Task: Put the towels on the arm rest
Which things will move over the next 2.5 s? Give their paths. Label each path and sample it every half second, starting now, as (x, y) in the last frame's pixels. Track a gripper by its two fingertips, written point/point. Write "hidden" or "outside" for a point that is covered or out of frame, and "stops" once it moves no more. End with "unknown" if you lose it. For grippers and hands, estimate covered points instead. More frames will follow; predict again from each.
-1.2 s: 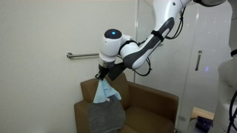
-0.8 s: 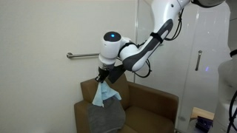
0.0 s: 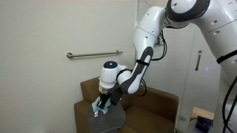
gripper: (103, 106)/(102, 108) (102, 103)/(97, 109) (100, 95)/(92, 105) (102, 84)/(94, 93) (123, 84)/(114, 90) (142, 77)/(135, 82)

